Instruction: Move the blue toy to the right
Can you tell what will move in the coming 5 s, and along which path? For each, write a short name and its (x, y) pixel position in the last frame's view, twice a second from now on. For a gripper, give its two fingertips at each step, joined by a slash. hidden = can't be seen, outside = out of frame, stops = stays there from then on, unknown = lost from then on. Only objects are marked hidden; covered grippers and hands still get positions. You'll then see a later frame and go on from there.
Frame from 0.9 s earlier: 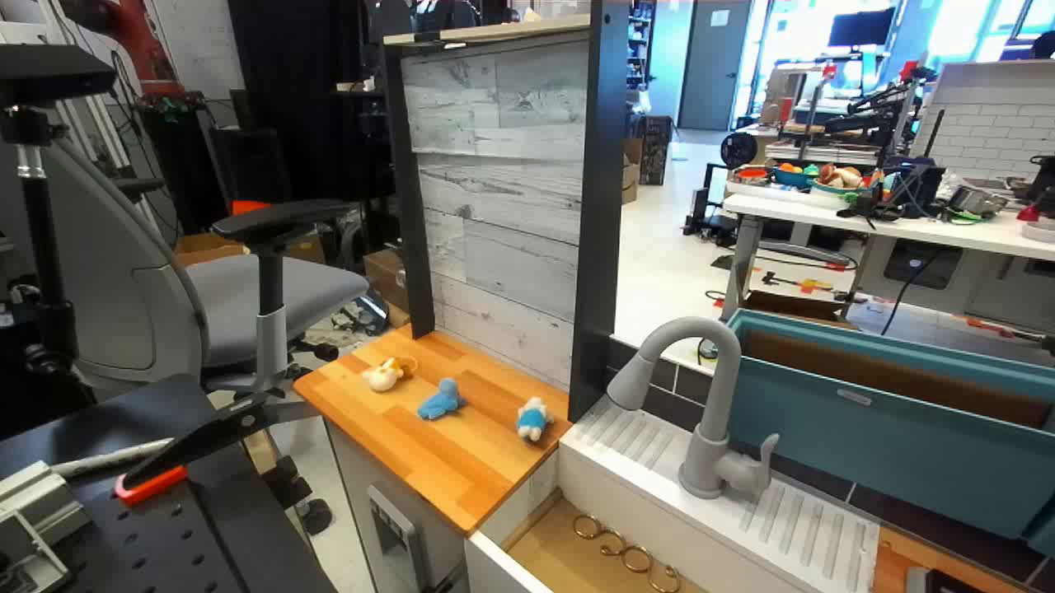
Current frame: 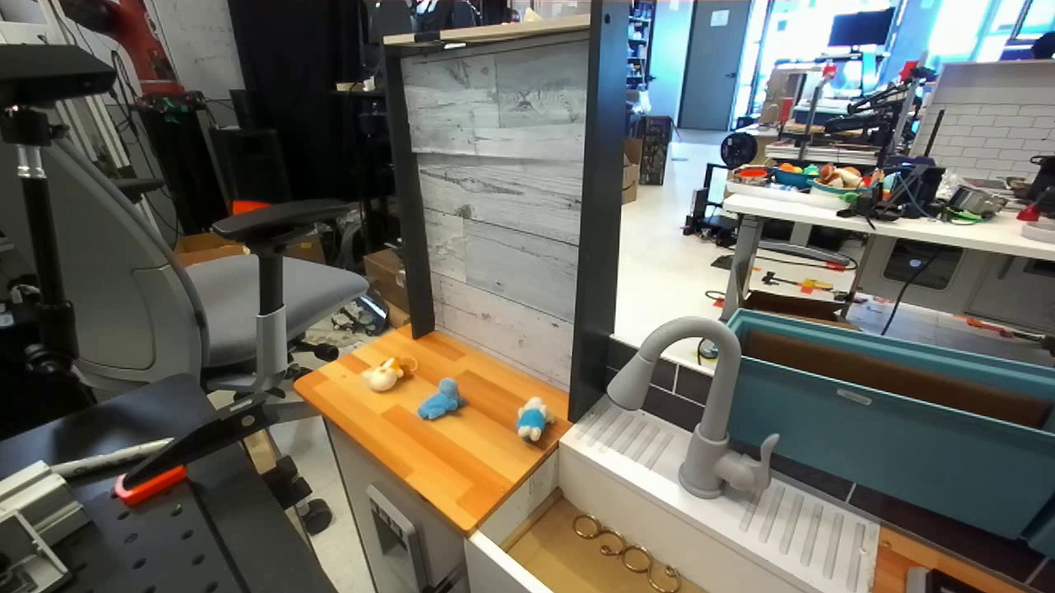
gripper: outside outside (505, 154)/(420, 173) (491, 295)/(430, 287) (479, 342)/(426, 328) (472, 371)/(420, 355) (461, 398)/(409, 382) (458, 413)/(422, 402) (444, 402)/(438, 400) (432, 389)/(430, 388) (442, 400)/(439, 399)

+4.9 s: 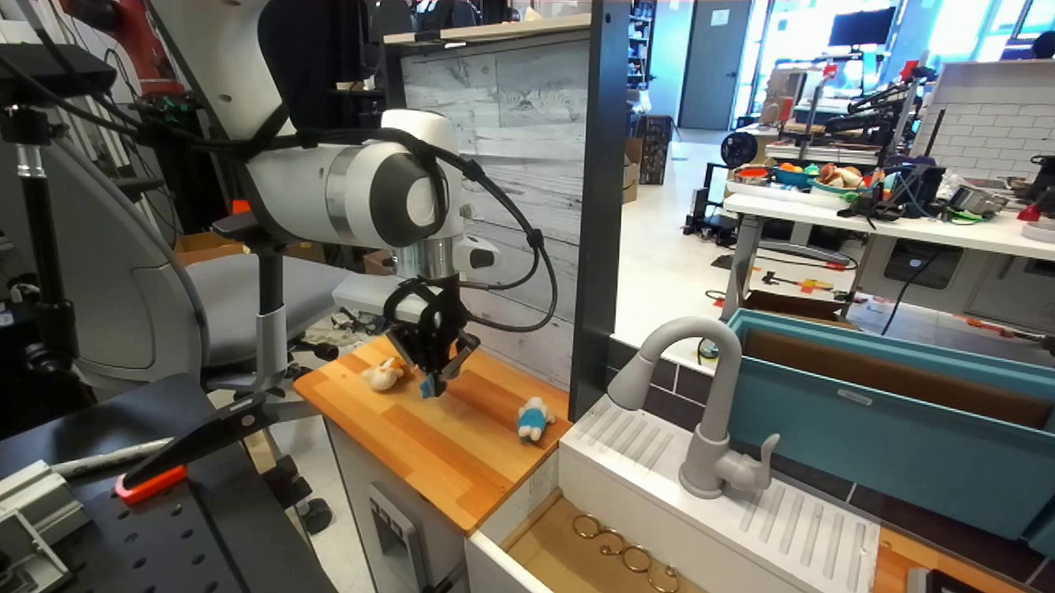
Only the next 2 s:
blue plush toy: (432, 382) (449, 413) (467, 443) (475, 453) (475, 453)
gripper: (439, 392)/(436, 392) (448, 432)/(445, 431) (465, 457)/(461, 455) (486, 461)/(452, 445) (483, 407)/(427, 385)

